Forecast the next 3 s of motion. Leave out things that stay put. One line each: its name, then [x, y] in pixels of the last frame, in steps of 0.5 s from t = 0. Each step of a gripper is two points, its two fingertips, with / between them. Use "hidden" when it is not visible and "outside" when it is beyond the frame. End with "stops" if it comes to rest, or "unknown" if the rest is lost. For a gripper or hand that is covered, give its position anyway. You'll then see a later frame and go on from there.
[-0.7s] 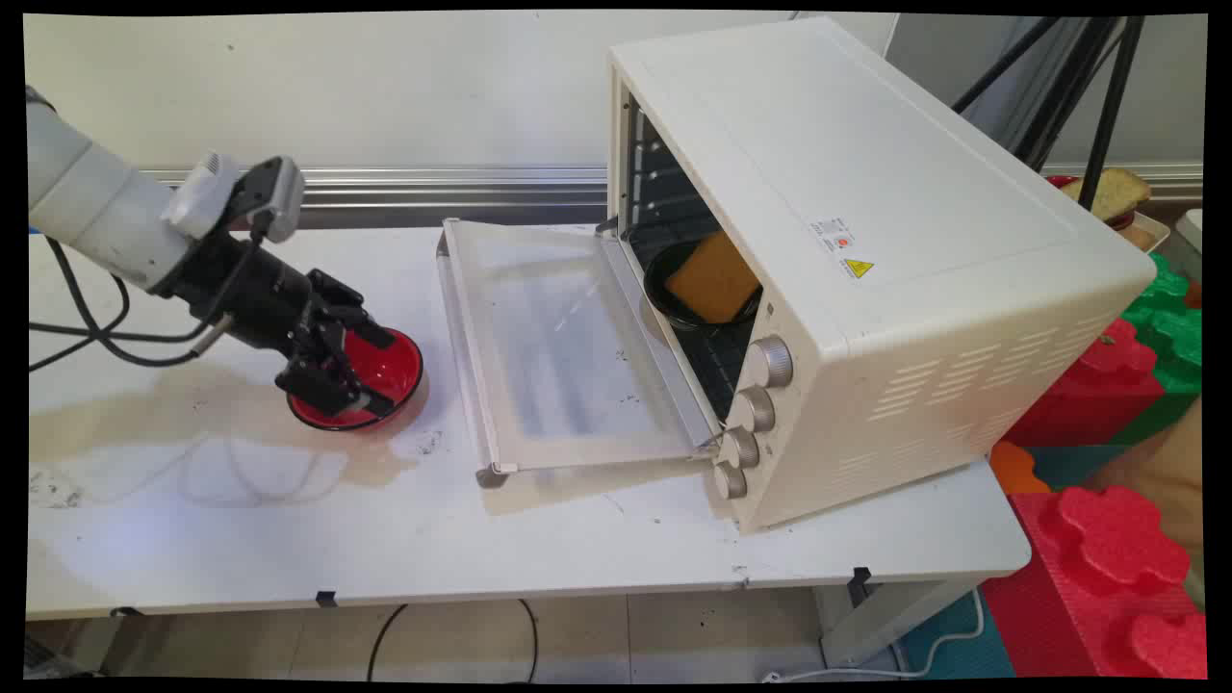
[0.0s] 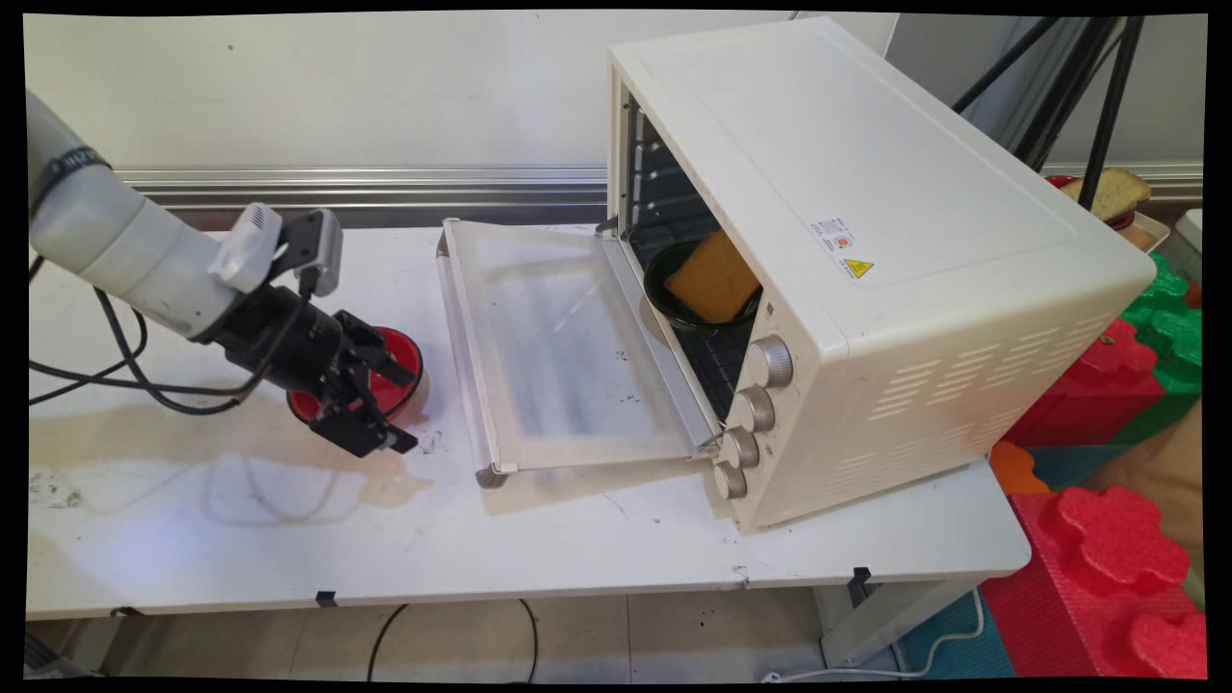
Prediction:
glass oven door: [566, 350] [566, 348] [566, 346] [569, 342] [583, 326] [598, 311] [608, 300]
black robot gripper: [410, 445]/[410, 379] [429, 436]/[428, 387] [449, 428]/[446, 396] [468, 411]/[464, 392] [488, 359]/[484, 341] [507, 306]/[503, 290] [522, 268]/[518, 252]

